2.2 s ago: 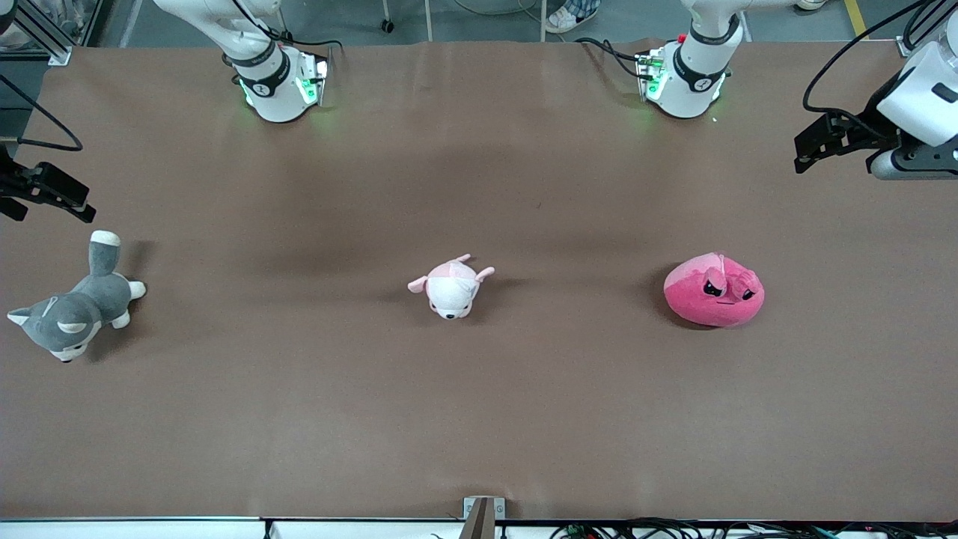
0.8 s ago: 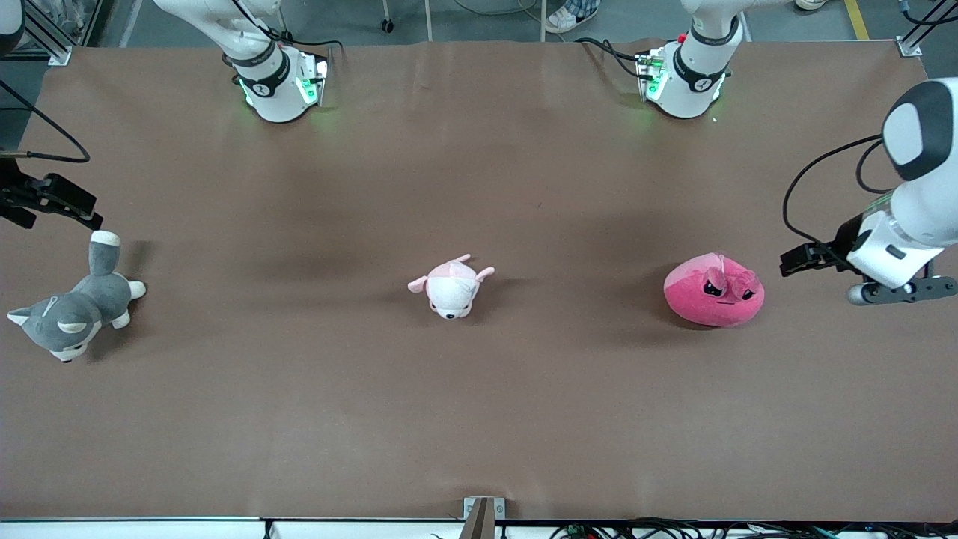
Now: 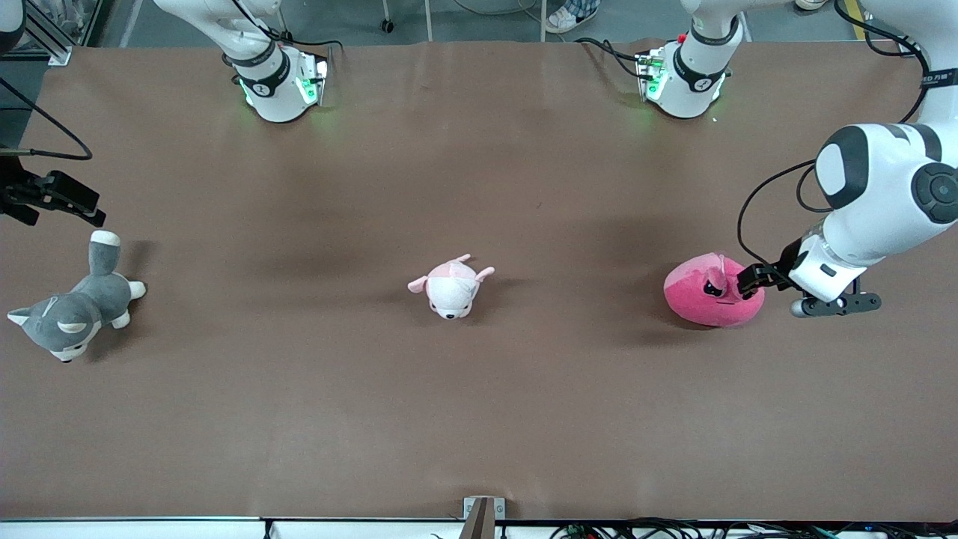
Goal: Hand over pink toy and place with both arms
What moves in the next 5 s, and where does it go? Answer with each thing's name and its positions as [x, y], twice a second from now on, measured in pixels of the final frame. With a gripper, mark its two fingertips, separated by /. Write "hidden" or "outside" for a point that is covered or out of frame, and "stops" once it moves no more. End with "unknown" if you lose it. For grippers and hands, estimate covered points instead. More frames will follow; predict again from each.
round bright pink plush toy: [714, 290] [714, 290] [722, 296] [701, 292] [600, 249] [517, 225] [450, 217] [383, 209] [369, 205] stops
robot's left gripper: [742, 290]/[779, 287] [738, 287]/[762, 285] [750, 287]/[753, 286] [742, 275]/[746, 275] [626, 228]/[630, 227] [502, 189]/[506, 188] [405, 175]/[408, 174] [371, 179]/[374, 178] stops
robot's right gripper: [36, 220]/[98, 222] [40, 220]/[102, 221] [45, 215]/[106, 216] [40, 206]/[102, 207] [36, 205]/[98, 207] [59, 204]/[119, 204] [168, 201]/[210, 189] [271, 186]/[298, 174] [291, 192]/[319, 181] [305, 193]/[335, 182] [308, 198]/[336, 188]

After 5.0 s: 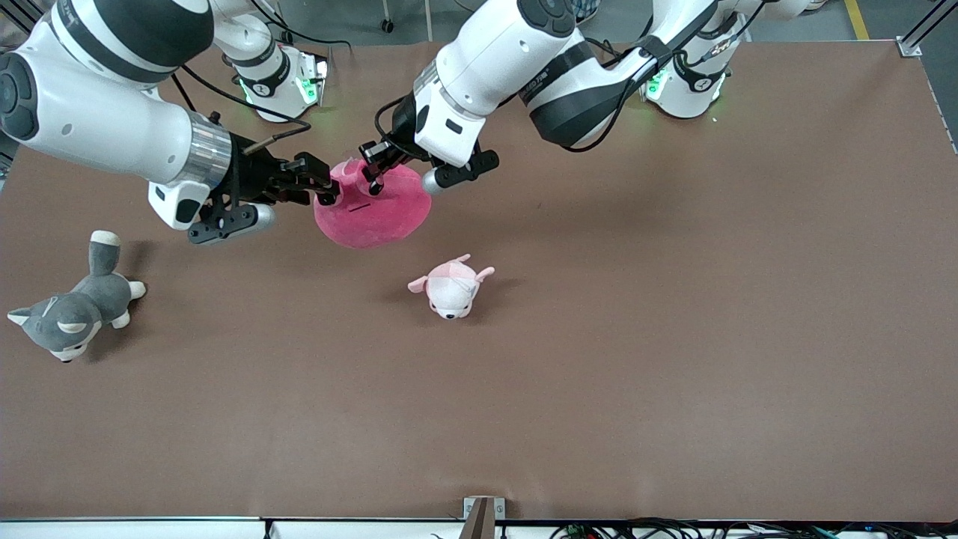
round bright pink plush toy: [373, 204] [385, 199] [377, 204] [329, 229] [282, 259] [268, 287] [250, 298] [255, 299] stops
robot's left gripper: [366, 176]/[369, 175] [366, 178]/[370, 177] [367, 184]/[375, 181] [386, 221]/[422, 205] [511, 281]/[554, 258] [657, 311]/[707, 294] [762, 276]/[822, 267] [789, 239]/[856, 234] [805, 194]/[870, 191] [796, 171]/[861, 168] [791, 172]/[856, 170]
robot's right gripper: [308, 198]/[336, 188] [336, 181]/[340, 179] [337, 180]/[341, 179] [323, 188]/[327, 186] [245, 240]/[248, 239] [223, 271]/[225, 270] [212, 283]/[214, 282] [219, 285]/[221, 284] [226, 287]/[228, 286] [221, 296]/[229, 293] [154, 314]/[183, 306]

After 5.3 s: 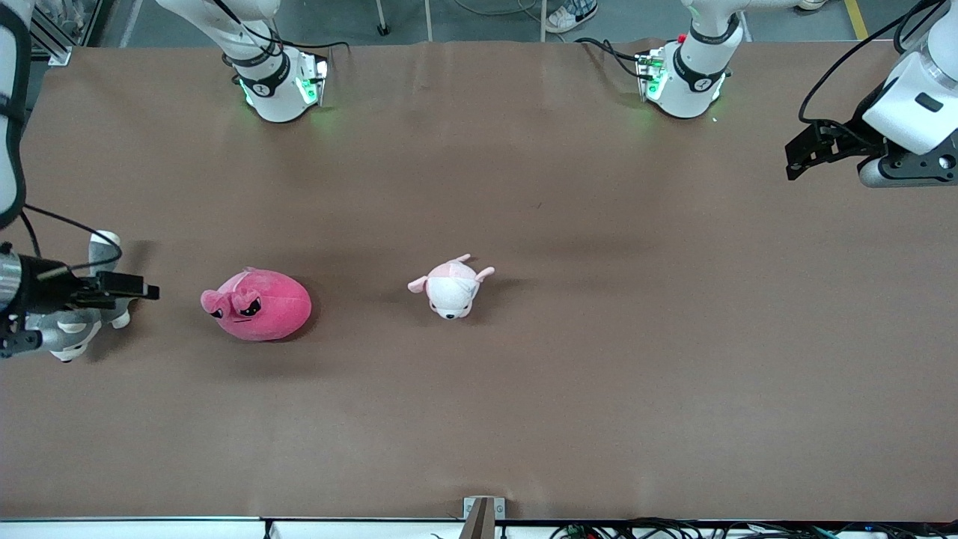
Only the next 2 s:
robot's right gripper: [112, 302]/[153, 293] [14, 253]/[75, 247] [11, 235]/[73, 238] [26, 217]/[87, 218] [25, 216]/[87, 216]

